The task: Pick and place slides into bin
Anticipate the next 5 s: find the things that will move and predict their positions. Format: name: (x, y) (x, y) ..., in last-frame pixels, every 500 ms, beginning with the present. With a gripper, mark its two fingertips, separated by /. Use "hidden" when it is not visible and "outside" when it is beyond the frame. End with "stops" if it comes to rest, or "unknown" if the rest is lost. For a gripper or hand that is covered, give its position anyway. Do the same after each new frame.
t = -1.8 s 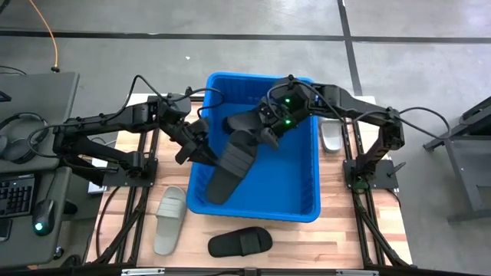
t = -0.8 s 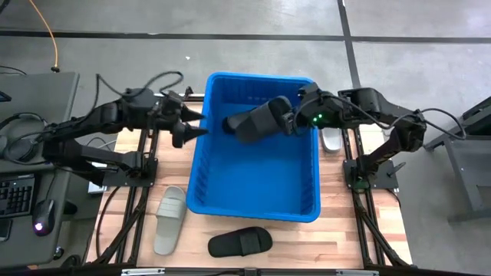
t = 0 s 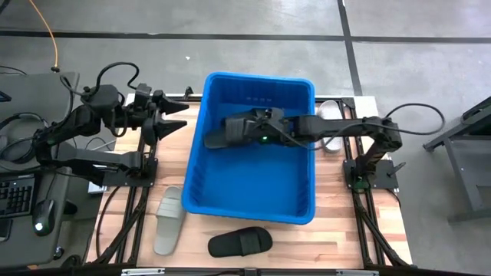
black slide sandal: (236, 135) (245, 134) (247, 146) (247, 150) (248, 152) stops
robot's left gripper: (189, 107)/(187, 123) (190, 108)/(187, 126) (190, 108)/(188, 126) (190, 109)/(187, 127) (191, 112)/(186, 131) (190, 112)/(186, 131) (190, 112)/(186, 132) (190, 113)/(186, 132) (191, 115)/(187, 135) (191, 121)/(186, 140) (191, 120)/(186, 140)
robot's right gripper: (253, 131)/(253, 131) (256, 133)/(256, 133) (258, 144)/(259, 144) (262, 149)/(263, 149) (265, 150)/(267, 150) (263, 151)/(269, 153) (266, 149)/(277, 151) (257, 144)/(268, 144) (256, 145)/(268, 143) (261, 190)/(272, 184) (276, 235)/(286, 232)

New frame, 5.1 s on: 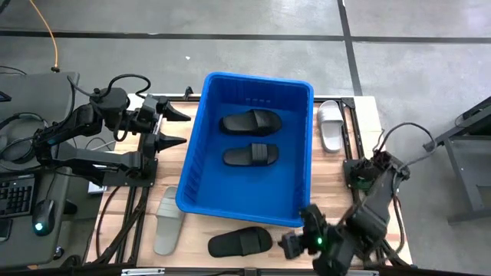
robot's left gripper: (191, 120)/(187, 140) (191, 120)/(187, 141) (191, 121)/(187, 141) (191, 122)/(187, 142) (191, 123)/(187, 142) (191, 122)/(187, 141) (192, 122)/(187, 141) (195, 124)/(191, 142) (192, 133)/(184, 150) (180, 138)/(167, 151) (160, 159)/(142, 162)
robot's right gripper: (278, 242)/(289, 239) (273, 260)/(285, 258) (258, 264)/(269, 262) (254, 263)/(263, 261) (256, 265)/(265, 263) (253, 267)/(263, 265) (276, 259)/(285, 257) (268, 247)/(278, 245) (261, 254)/(271, 250) (264, 257)/(273, 251) (265, 238)/(275, 234)

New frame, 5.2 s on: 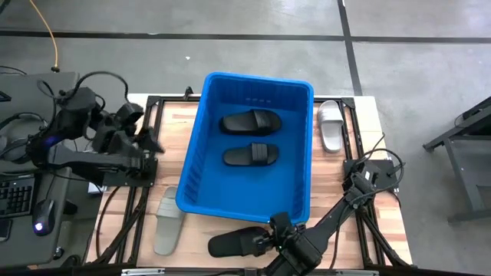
robot's left gripper: (165, 151)/(146, 155) (196, 147)/(175, 148) (195, 155)/(173, 160) (210, 194)/(188, 205) (214, 218)/(198, 234) (214, 248)/(210, 267) (218, 254)/(220, 273) (221, 256)/(228, 270) (229, 252)/(238, 259) (237, 243)/(247, 247) (243, 249)/(252, 252)
robot's right gripper: (262, 230)/(272, 227) (258, 217)/(267, 214) (262, 221)/(269, 215) (289, 180)/(296, 172) (295, 163)/(303, 153) (301, 157)/(308, 146) (300, 157)/(307, 146) (299, 162)/(306, 150) (300, 164)/(306, 150) (300, 168)/(305, 154) (300, 170)/(305, 156)

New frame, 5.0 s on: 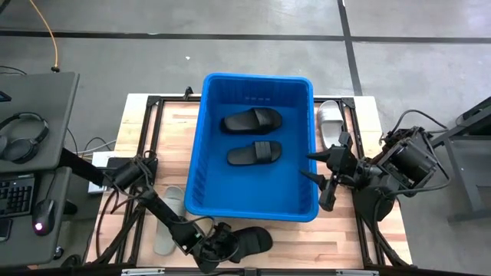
black slide sandal: (240, 242) (241, 243) (241, 250) (243, 259) (242, 246) (240, 210) (245, 191) (248, 188) (251, 180) (255, 163) (267, 147)
robot's left gripper: (243, 249)/(252, 252) (249, 246)/(255, 249) (252, 255)/(252, 256) (250, 274)/(250, 274) (256, 266)/(256, 266) (253, 223)/(253, 223) (257, 200)/(257, 200) (259, 202)/(259, 202) (260, 202)/(260, 202) (268, 173)/(268, 173) (282, 155)/(282, 155)
robot's right gripper: (300, 170)/(305, 156) (300, 170)/(305, 157) (300, 170)/(305, 157) (300, 172)/(304, 158) (300, 172)/(304, 158) (311, 189)/(314, 175) (316, 256)/(312, 236) outside outside (348, 217)/(334, 205) (349, 206)/(335, 195)

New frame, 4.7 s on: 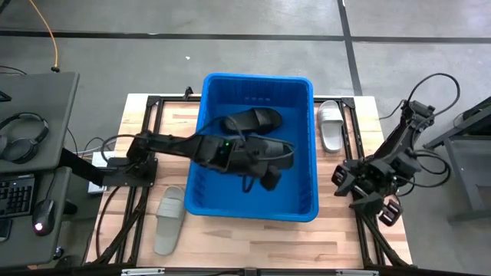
black slide sandal: (258, 153) (274, 143) (278, 133) (254, 124) (248, 129) (256, 143) (254, 147) (251, 149) stops
robot's left gripper: (269, 163)/(269, 163) (286, 152)/(286, 152) (283, 139)/(283, 139) (260, 134)/(260, 134) (247, 137)/(247, 137) (265, 146)/(265, 146) (264, 147)/(264, 147) (258, 151)/(259, 151) (253, 152)/(260, 151) (252, 154)/(264, 152) (244, 159)/(256, 157)
robot's right gripper: (350, 206)/(336, 195) (349, 206)/(335, 196) (345, 203)/(333, 192) (340, 201)/(329, 191) (333, 195)/(323, 186) (330, 198)/(321, 188) (330, 198)/(321, 188) (329, 196)/(320, 186) (328, 195)/(319, 186) stops

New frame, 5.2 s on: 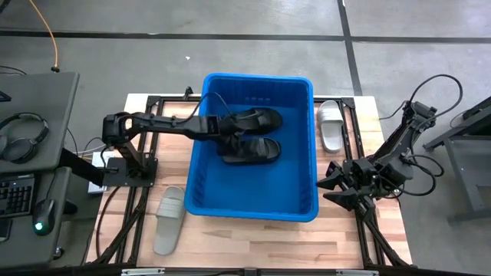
robot's left gripper: (245, 156)/(257, 156) (253, 146)/(263, 151) (232, 156)/(238, 172) (200, 185)/(204, 206) (182, 222)/(186, 244) (179, 245)/(181, 267) (178, 250)/(179, 271) (160, 246)/(158, 260) (157, 232)/(159, 245) (167, 225)/(169, 237) (170, 222)/(173, 234)
robot's right gripper: (324, 195)/(316, 185) (323, 196)/(316, 186) (322, 197)/(314, 187) (323, 200)/(315, 190) (323, 207)/(315, 197) (326, 211)/(316, 202) (325, 211)/(316, 202) (324, 211)/(315, 203) (320, 209)/(312, 201) (318, 209)/(311, 201) (314, 202)/(309, 195)

